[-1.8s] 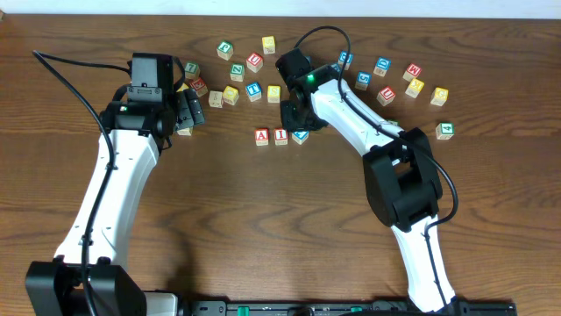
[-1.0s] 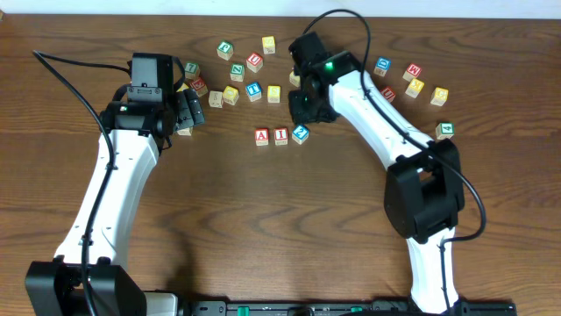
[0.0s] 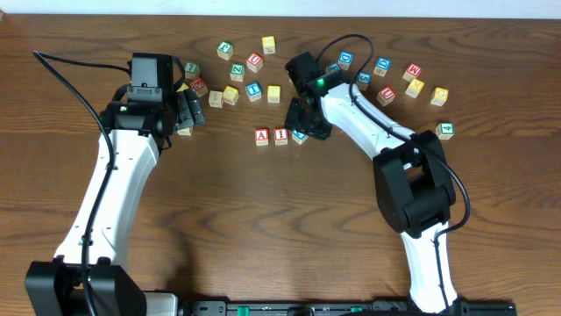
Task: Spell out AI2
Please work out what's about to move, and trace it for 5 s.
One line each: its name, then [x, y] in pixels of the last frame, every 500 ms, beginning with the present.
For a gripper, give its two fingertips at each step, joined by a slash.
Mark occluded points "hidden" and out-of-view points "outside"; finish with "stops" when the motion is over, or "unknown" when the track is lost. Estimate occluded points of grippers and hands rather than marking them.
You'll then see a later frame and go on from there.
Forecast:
robot's left gripper: [144, 117]/[188, 107] [144, 117]/[188, 107] [144, 117]/[188, 107] [144, 117]/[188, 107] [144, 117]/[188, 107] [144, 117]/[188, 107] [144, 117]/[188, 107] [144, 117]/[188, 107] [144, 117]/[188, 107] [156, 119]/[198, 108] [160, 121]/[201, 111]
robot's right gripper: [292, 127]/[311, 133] [296, 129]/[309, 131] [292, 129]/[311, 127] [306, 131]/[327, 134] [307, 132]/[317, 134] [294, 129]/[304, 130] [292, 127]/[304, 128] [290, 128]/[308, 129] [299, 121]/[319, 122] [307, 112]/[315, 112] [299, 116]/[299, 116]

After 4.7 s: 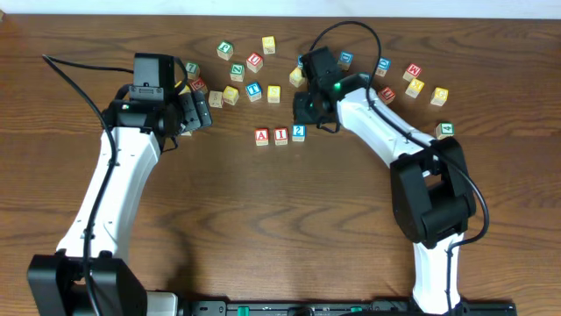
robot's left gripper: [159, 120]/[200, 109] [160, 122]/[201, 111] [160, 122]/[201, 111] [160, 122]/[201, 111] [181, 125]/[214, 117] [217, 135]/[229, 133] [240, 136]/[248, 135] [251, 134]/[258, 133] [252, 131]/[259, 131] [251, 130]/[255, 130] [249, 130]/[252, 130]
robot's right gripper: [304, 114]/[304, 114] [297, 118]/[297, 118] [295, 122]/[295, 122] [294, 121]/[294, 121] [317, 123]/[319, 123] [319, 136]/[320, 136] [313, 134]/[315, 134] stops

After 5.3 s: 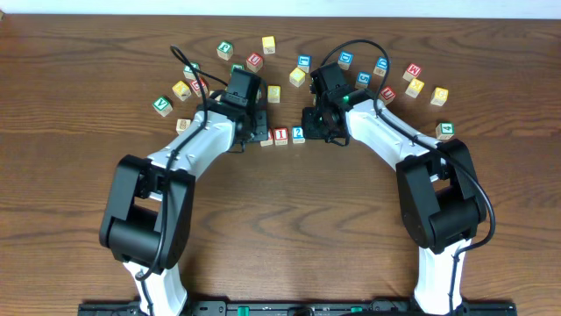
robot's left gripper: [253, 129]/[257, 129] [259, 135]/[263, 135] [260, 133]/[264, 133] [254, 129]/[258, 129] [245, 118]/[250, 118] [236, 119]/[241, 119] [236, 120]/[241, 119] [236, 120]/[240, 119] [235, 119]/[240, 119] [232, 119]/[237, 118] [183, 105]/[204, 100]
robot's right gripper: [309, 130]/[312, 130] [307, 130]/[310, 130] [306, 133]/[309, 133] [310, 130]/[314, 130] [288, 111]/[293, 111] [287, 118]/[291, 118] [289, 121]/[292, 121] [290, 123]/[293, 123] [289, 124]/[293, 123] [292, 118]/[301, 118] [320, 90]/[351, 91]

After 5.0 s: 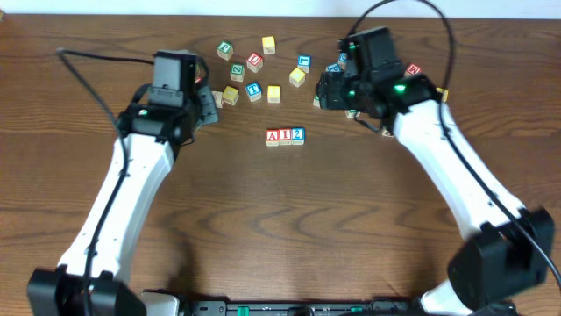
robot's left gripper: [183, 105]/[204, 100] [163, 118]/[207, 107] [163, 118]/[207, 107] [163, 118]/[207, 107] [163, 118]/[207, 107] [163, 118]/[207, 107] [163, 118]/[207, 107] [163, 118]/[207, 107] [163, 118]/[207, 107] [158, 122]/[203, 110] [140, 132]/[185, 118]
robot's right gripper: [320, 90]/[351, 91] [367, 110]/[415, 114] [385, 123]/[438, 126] [399, 82]/[455, 81] [425, 120]/[481, 121] [406, 165]/[455, 164] [404, 178]/[452, 178] stops

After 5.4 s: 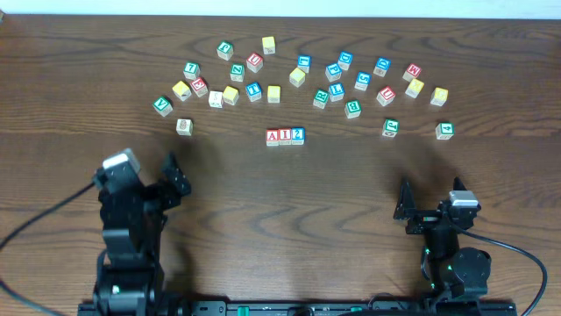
robot's left gripper: [127, 169]/[170, 153] [126, 184]/[168, 169] [126, 186]/[171, 175] stops

